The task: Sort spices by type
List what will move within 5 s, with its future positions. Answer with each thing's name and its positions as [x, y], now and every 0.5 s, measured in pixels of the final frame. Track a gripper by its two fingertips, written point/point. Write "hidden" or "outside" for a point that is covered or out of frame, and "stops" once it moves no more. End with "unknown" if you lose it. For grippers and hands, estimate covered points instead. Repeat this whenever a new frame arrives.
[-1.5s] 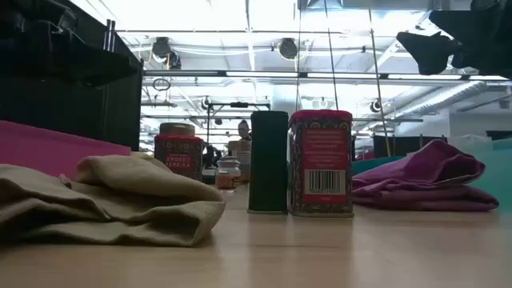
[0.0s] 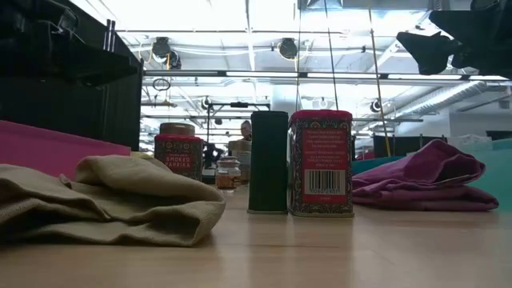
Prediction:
robot's left gripper: [137, 70]/[128, 61] [137, 70]/[128, 61] [137, 70]/[128, 61] [135, 51]/[117, 20] [143, 31]/outside [167, 20]/outside [185, 23]/outside [185, 22]/outside [182, 49]/[185, 23] [187, 40]/[187, 12] [181, 13]/outside
robot's right gripper: [428, 17]/[398, 36] [428, 17]/[398, 37] [428, 17]/[398, 36] [433, 10]/[398, 42] outside outside/[374, 20] [351, 1]/[346, 41] outside/[326, 32] outside/[334, 28] outside/[337, 30] outside/[317, 8]

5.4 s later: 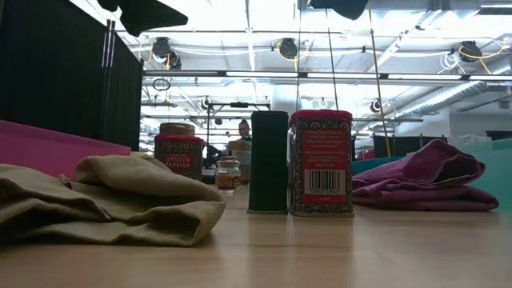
red patterned spice tin: [321, 163] [321, 163] [321, 163] [321, 163] [321, 163] [321, 163] [320, 163] [321, 147] [327, 112] [341, 100] [355, 107]
robot's left gripper: [189, 20]/outside [191, 24]/[189, 2] [191, 24]/[190, 3] [191, 25]/[190, 4] [191, 25]/[190, 4] [191, 25]/[190, 4] [191, 25]/[190, 4] [191, 23]/[190, 3] [191, 24]/[191, 5] [192, 19]/outside [192, 20]/[194, 1]
robot's right gripper: outside/[313, 5] outside/[318, 47] [341, 23]/[331, 55] [326, 54]/[313, 88] [321, 84]/[307, 109] [314, 94]/[302, 114] [323, 148]/[308, 151] [316, 146]/[303, 151] [319, 78]/[313, 95] [322, 77]/[337, 83] [362, 117]/[382, 118]

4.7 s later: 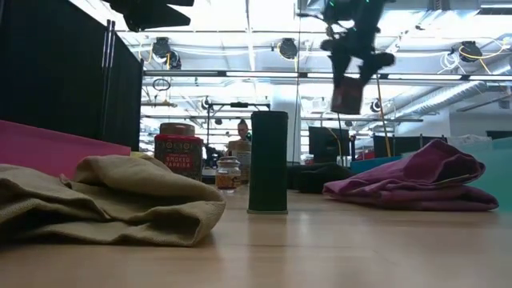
red patterned spice tin: [347, 95] [360, 115] [372, 135] [385, 154] [382, 166] [380, 169] stops
robot's left gripper: [192, 20]/[194, 1] [192, 20]/[194, 1] [192, 21]/[195, 2] [194, 26]/[199, 10] [194, 28]/[200, 12] [194, 28]/[200, 12] [194, 29]/[199, 14] [194, 29]/[199, 14] [194, 29]/[199, 14] [194, 29]/[199, 13] [197, 27]/[199, 1]
robot's right gripper: [340, 90]/[358, 94] [373, 131]/[394, 132] [374, 149]/[396, 151] [371, 156]/[393, 158] [372, 168]/[397, 168] [365, 157]/[390, 158] [398, 140]/[418, 137] [396, 165]/[398, 165] [372, 160]/[372, 160] [374, 139]/[374, 139] [377, 101]/[377, 101]

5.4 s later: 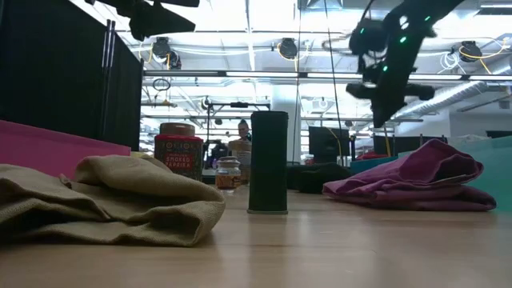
robot's left gripper: [197, 26]/[200, 3] [197, 26]/[200, 4] [197, 26]/[200, 5] [197, 26]/[200, 0] outside [191, 38]/[196, 14] [189, 72]/[191, 64] [185, 83]/[184, 75] [185, 83]/[184, 75] [188, 82]/[187, 74] [192, 78]/[187, 65]
robot's right gripper: [377, 128]/[377, 128] [386, 155]/[386, 155] [386, 157]/[386, 157] [362, 103]/[362, 103] [351, 50]/[351, 50] [356, 24]/[356, 24] stops

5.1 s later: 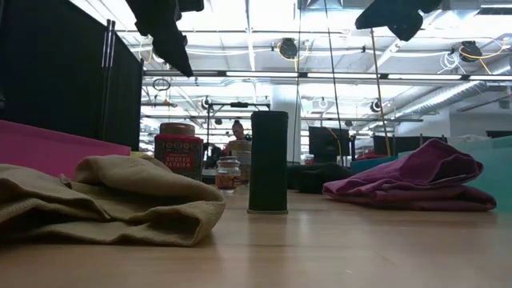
round spice jar with brownish lid: [177, 156] [177, 156] [177, 156] [177, 156] [177, 156] [177, 156] [177, 156] [177, 156] [182, 151] [190, 142] [168, 92]
robot's left gripper: [192, 78]/[186, 64] [193, 80]/[190, 67] [188, 84]/[186, 75] [184, 111]/[181, 107] [185, 121]/[184, 121] [186, 120]/[186, 121] [186, 121]/[185, 121] [184, 136]/[182, 138] [184, 140]/[182, 142] [197, 124]/[197, 126] [192, 76]/[186, 70]

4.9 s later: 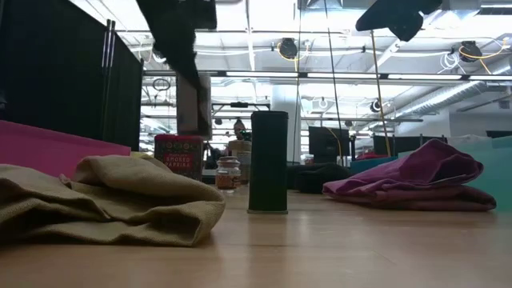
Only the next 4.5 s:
round spice jar with brownish lid: [194, 107] [66, 34] [1, 46] [11, 85] [16, 130] [19, 148] [22, 149] stops
robot's left gripper: [199, 90]/[198, 87] [100, 22]/outside [2, 37]/outside [33, 63]/[1, 44] [41, 109]/[34, 105] [35, 124]/[27, 125] [38, 119]/[27, 117] [48, 87]/[41, 76] [116, 50]/[125, 44] [129, 26]/[145, 24]
robot's right gripper: [357, 26]/[357, 26] [358, 28]/[358, 28] [358, 27]/[358, 27] [357, 28]/[357, 28] [356, 29]/[356, 29] [356, 29]/[356, 29] [356, 29]/[356, 29] [355, 29]/[355, 29] [302, 40]/[302, 40] [250, 85]/[250, 85]

